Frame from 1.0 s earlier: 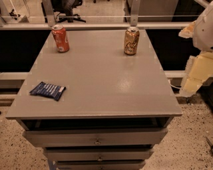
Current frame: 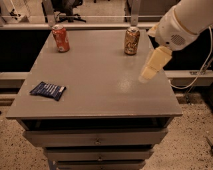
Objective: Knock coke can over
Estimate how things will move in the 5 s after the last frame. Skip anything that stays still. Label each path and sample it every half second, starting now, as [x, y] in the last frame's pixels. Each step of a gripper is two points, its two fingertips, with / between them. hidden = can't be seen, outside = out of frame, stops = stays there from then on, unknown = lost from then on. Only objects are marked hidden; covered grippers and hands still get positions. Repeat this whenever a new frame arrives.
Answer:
red coke can: [61, 39] [61, 39] [61, 39] [61, 39] [61, 39] [61, 39] [61, 39] [61, 39] [61, 39] [59, 38] [63, 34]
robot gripper: [142, 80]/[148, 33] [112, 72]/[123, 31] [97, 68]/[112, 30] [86, 66]/[101, 30] [72, 62]/[87, 29] [63, 57]/[79, 28] [58, 54]/[75, 28] [53, 51]/[71, 28] [48, 48]/[65, 29] [50, 42]/[60, 32] [55, 38]/[64, 28]

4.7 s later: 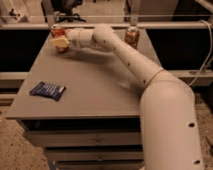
red coke can: [60, 38] [65, 32] [74, 34] [85, 39] [95, 44] [96, 49] [91, 53] [87, 54] stops
robot gripper: [51, 41]/[60, 32] [57, 36]/[66, 25] [67, 39]/[75, 27] [79, 47]/[86, 33] [91, 54]/[97, 38] [93, 59]/[97, 43] [90, 65]/[94, 42] [87, 71]/[92, 39] [87, 71]/[94, 35] [89, 68]/[97, 29] [101, 63]/[110, 21]

